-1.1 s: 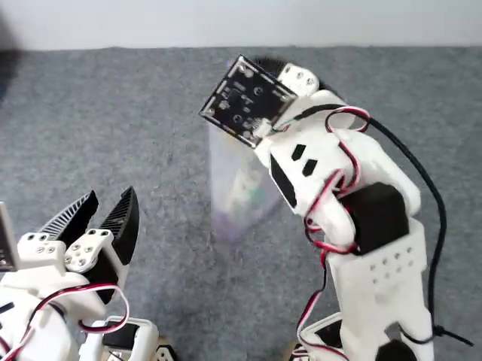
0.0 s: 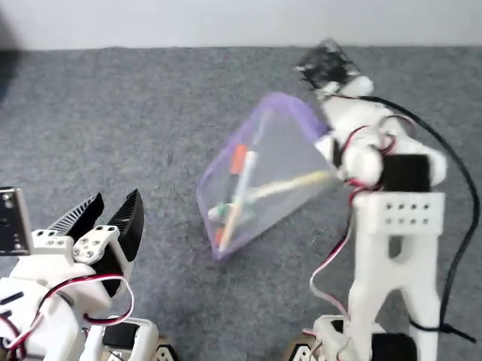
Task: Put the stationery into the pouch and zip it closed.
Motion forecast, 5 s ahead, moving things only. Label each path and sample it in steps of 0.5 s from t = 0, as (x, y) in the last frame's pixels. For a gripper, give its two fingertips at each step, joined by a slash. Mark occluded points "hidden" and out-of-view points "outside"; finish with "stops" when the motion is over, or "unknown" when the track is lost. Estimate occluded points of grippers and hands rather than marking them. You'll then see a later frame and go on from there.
clear pouch with purple trim: (268, 173) (280, 184) (285, 189) stops
orange-capped marker: (230, 194) (250, 194) (258, 194) stops
cream pen with white cap: (238, 201) (260, 199) (269, 198) stops
thin yellow pen: (287, 186) (304, 196) (310, 200) stops
green and white glue stick: (231, 207) (244, 205) (249, 205) stops
left gripper: (100, 193)/(137, 189) (110, 199)/(145, 196) (116, 206)/(133, 205) (127, 216)/(133, 216) (144, 228)/(148, 227) (151, 243)/(156, 243) stops
right gripper: (329, 133)/(334, 129) (375, 171)/(392, 161) (392, 200)/(413, 196) (373, 222)/(389, 222) (343, 245)/(351, 243) (351, 265)/(357, 264) (358, 270)/(364, 270) stops

